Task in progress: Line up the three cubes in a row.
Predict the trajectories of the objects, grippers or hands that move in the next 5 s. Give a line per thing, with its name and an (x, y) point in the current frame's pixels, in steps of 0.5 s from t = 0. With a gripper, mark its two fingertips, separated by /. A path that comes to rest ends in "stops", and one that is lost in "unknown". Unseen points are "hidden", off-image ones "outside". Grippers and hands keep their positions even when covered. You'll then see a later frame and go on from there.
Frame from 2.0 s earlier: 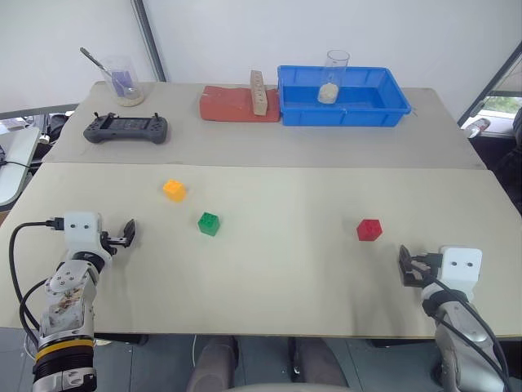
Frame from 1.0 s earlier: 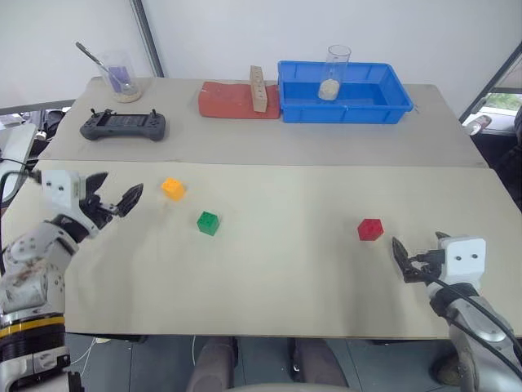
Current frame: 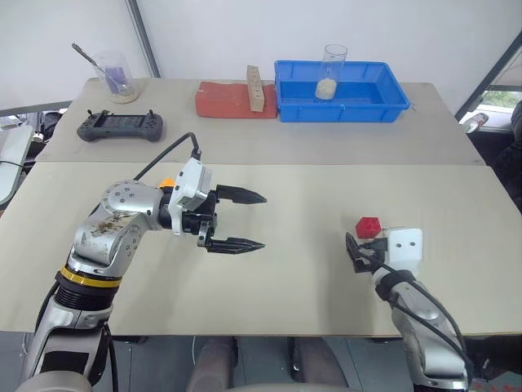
red cube: (369, 229) (368, 225) (351, 226) (337, 239) (336, 239) (336, 238) (339, 238) (341, 240) stops
green cube: hidden hidden hidden (206, 222) (206, 222) (206, 222) (210, 218) (203, 216) (228, 209) (287, 241) (297, 240)
yellow cube: (167, 189) (167, 189) (168, 189) (169, 189) (169, 189) (169, 189) (175, 186) stops
left gripper: (267, 201)/(265, 246) (266, 201)/(266, 246) (259, 210)/(260, 254) (251, 220)/(253, 265) (250, 221)/(253, 266) (208, 212)/(231, 241) (179, 205)/(209, 220) (194, 215)/(210, 222) (219, 207)/(229, 219) (279, 233)/(283, 250) (289, 233)/(293, 249)
right gripper: (347, 232)/(385, 229) (357, 227)/(380, 225) (346, 232)/(360, 220) (336, 247)/(341, 229) (337, 259)/(336, 228) (323, 244)/(328, 208) (292, 253)/(298, 210) (295, 256)/(303, 213) (324, 248)/(336, 211) (340, 254)/(354, 215) (340, 255)/(355, 217)

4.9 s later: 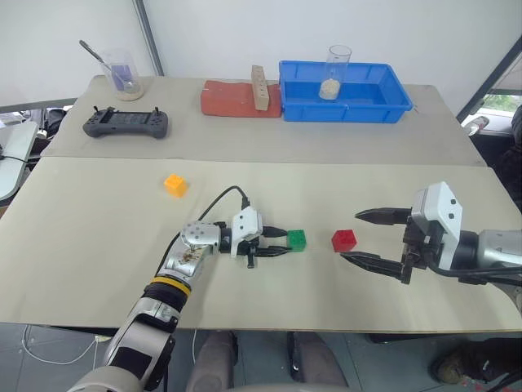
yellow cube: (175, 186) (178, 185) (179, 185) (175, 186) (176, 185) (175, 185) (171, 184) (205, 179) (237, 206) (255, 228) (259, 234)
left gripper: (289, 234)/(292, 249) (292, 232)/(296, 248) (295, 226)/(299, 257) (250, 213)/(256, 248) (172, 197)/(196, 216) (162, 186)/(190, 198) (163, 180)/(184, 186) (199, 173)/(217, 185) (236, 197)/(248, 214) (256, 219)/(264, 237) (254, 220)/(259, 244)
right gripper: (339, 254)/(355, 216) (341, 259)/(355, 221) (340, 261)/(354, 223) (333, 251)/(347, 211) (297, 231)/(311, 189) (287, 222)/(302, 183) (292, 223)/(309, 185) (301, 226)/(319, 188) (311, 236)/(328, 198) (319, 251)/(334, 211) (321, 251)/(335, 211)

